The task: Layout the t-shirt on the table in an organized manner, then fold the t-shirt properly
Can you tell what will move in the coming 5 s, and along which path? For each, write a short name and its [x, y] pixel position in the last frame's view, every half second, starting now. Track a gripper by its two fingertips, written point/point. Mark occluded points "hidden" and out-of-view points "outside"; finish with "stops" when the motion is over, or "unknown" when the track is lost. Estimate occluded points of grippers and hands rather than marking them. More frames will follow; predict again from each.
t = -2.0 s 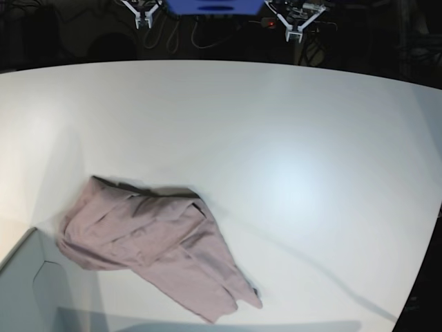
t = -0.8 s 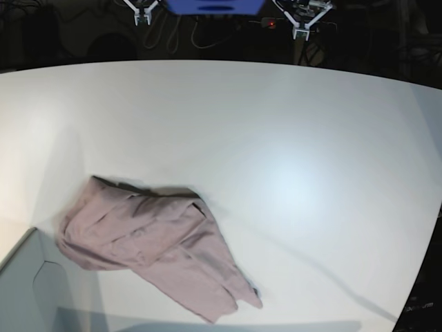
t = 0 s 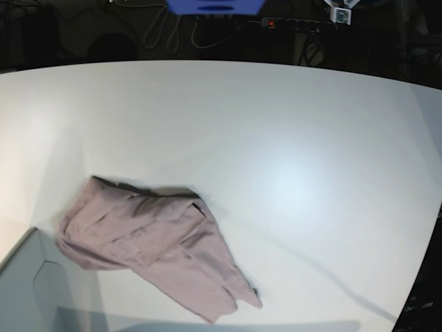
robot's left gripper: [330, 10]/[329, 10] [367, 69]/[367, 69] [364, 133]/[336, 129] [376, 116]/[346, 117] [391, 125]/[361, 127] [391, 129]/[362, 131] [389, 134]/[360, 137] [387, 141]/[359, 144] [385, 139]/[357, 142] [386, 139]/[358, 143] [389, 139]/[361, 142]
robot's right gripper: outside [114, 42]/[112, 43] [132, 101]/[114, 102] [155, 159]/[133, 162] [186, 209]/[164, 214] [195, 228]/[175, 232] [219, 211]/[200, 218] [204, 208]/[186, 215] [199, 217]/[193, 220] [197, 221]/[196, 221] [212, 211]/[187, 220]

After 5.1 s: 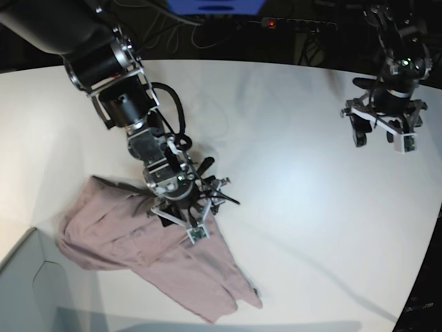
mauve t-shirt: [160, 243] [160, 243] [160, 243] [160, 244] [162, 244] [168, 239] [168, 239] [168, 239] [169, 237] [174, 222] [182, 198]
robot's left gripper: [387, 137]/[360, 140] [388, 142]/[360, 145] [386, 137]/[359, 141] [386, 137]/[359, 141] [386, 154]/[359, 158] [325, 204]/[297, 205] [248, 229]/[223, 227] [235, 212]/[210, 208] [214, 204]/[212, 204] [202, 160]/[201, 160] [216, 151]/[196, 144]
robot's right gripper: [211, 211]/[187, 220] [192, 217]/[167, 224] [184, 221]/[181, 221] [191, 240]/[189, 240] [135, 205]/[134, 205] [113, 144]/[112, 144] [114, 141]/[113, 141] [115, 133]/[113, 133] [104, 127]/[103, 126] [82, 126]/[81, 125] [71, 127]/[70, 126]

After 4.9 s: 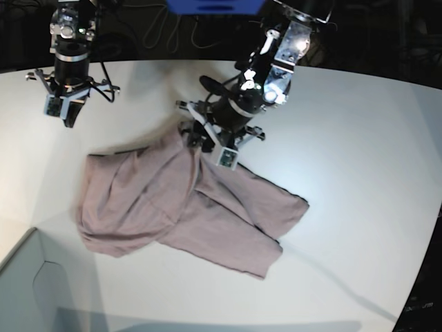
mauve t-shirt: [182, 198] [182, 196] [182, 196] [182, 196] [185, 193] [193, 184] [202, 178] [206, 176] [206, 176] [206, 177] [198, 167]
robot's left gripper: [207, 148]/[196, 145] [306, 184]/[285, 184] [327, 191]/[310, 196] [309, 202]/[292, 207] [300, 206]/[299, 207] [330, 175]/[329, 175] [333, 141]/[332, 141] stops
robot's right gripper: [71, 125]/[70, 124] [72, 134]/[71, 134] [75, 129]/[74, 128] [75, 130]/[74, 130] [74, 131]/[73, 131] [109, 150]/[104, 150] [206, 130]/[187, 134] [212, 116]/[195, 121] [217, 114]/[199, 118] [162, 136]/[161, 136] [67, 124]/[66, 124]

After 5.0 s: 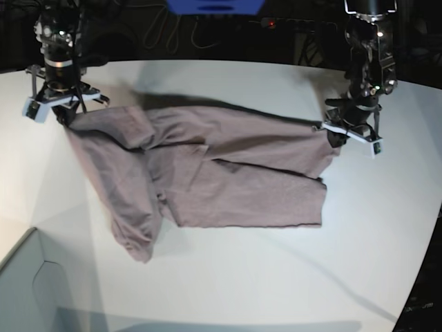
mauve t-shirt: [198, 167] [184, 167] [181, 157] [180, 152] stops
robot's left gripper: [335, 143]/[334, 143] [335, 145]/[335, 145] [346, 144]/[346, 144] [345, 142]/[344, 143] [347, 138]/[346, 139] [347, 138]/[346, 139] [347, 138]/[346, 139] [347, 139]/[346, 139] [347, 137]/[346, 137] [345, 139]/[345, 139] [346, 141]/[345, 141]
robot's right gripper: [67, 124]/[66, 124] [18, 145]/[18, 144] [19, 97]/[19, 96] [33, 88]/[27, 83] [64, 143]/[52, 138] [157, 160]/[145, 162] [152, 159]/[140, 162] [149, 188]/[148, 188] [143, 293]/[142, 293] [173, 262]/[151, 268] [166, 209]/[146, 215]

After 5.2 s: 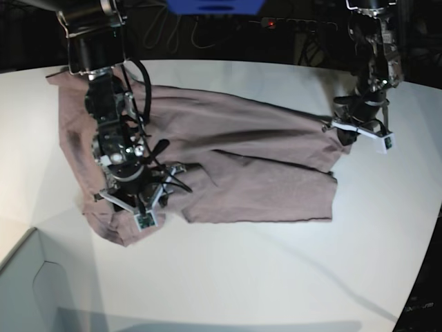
mauve t-shirt: [182, 154] [182, 154] [186, 169] [188, 179] [186, 177] [186, 177] [186, 177] [188, 176] [190, 177] [191, 177] [190, 166]
robot's left gripper: [346, 141]/[345, 142] [345, 142]/[345, 142] [346, 141]/[345, 142] [347, 140]/[346, 141] [349, 139]/[349, 139] [348, 137]/[347, 137] [348, 136]/[347, 136] [347, 131]/[346, 132] [370, 132]/[369, 132] [378, 136]/[378, 137] [391, 153]/[390, 154]
robot's right gripper: [162, 204]/[142, 210] [151, 200]/[147, 201] [147, 290]/[145, 290] [158, 305]/[139, 307] [115, 247]/[91, 246] [79, 173]/[55, 171] [81, 128]/[58, 126] [89, 122]/[72, 121] [83, 114]/[81, 114] [57, 139]/[56, 138] [22, 139]/[21, 139]

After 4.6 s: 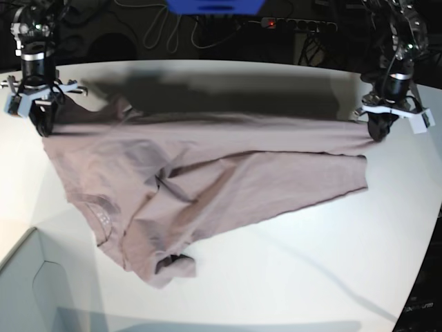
mauve t-shirt: [188, 174] [190, 164] [193, 161] [198, 159] [201, 158] [201, 158] [201, 158] [202, 159] [207, 178] [233, 219] [240, 266]
robot's left gripper: [378, 135]/[378, 136] [393, 160]/[392, 161] [388, 158]/[388, 159] [378, 121]/[377, 122] [368, 94]/[367, 95] [371, 106]/[371, 107] [372, 109]/[371, 109] [375, 110]/[374, 110] [396, 157]/[396, 158] [428, 256]/[427, 256] outside
robot's right gripper: [46, 133]/[45, 133] [18, 147]/[17, 146] [67, 124]/[65, 124] [92, 112]/[85, 111] [96, 104]/[86, 104] [134, 77]/[108, 81] [140, 69]/[116, 73] [123, 76]/[121, 76] [83, 145]/[81, 145] [55, 231]/[53, 231] [29, 315]/[27, 314]

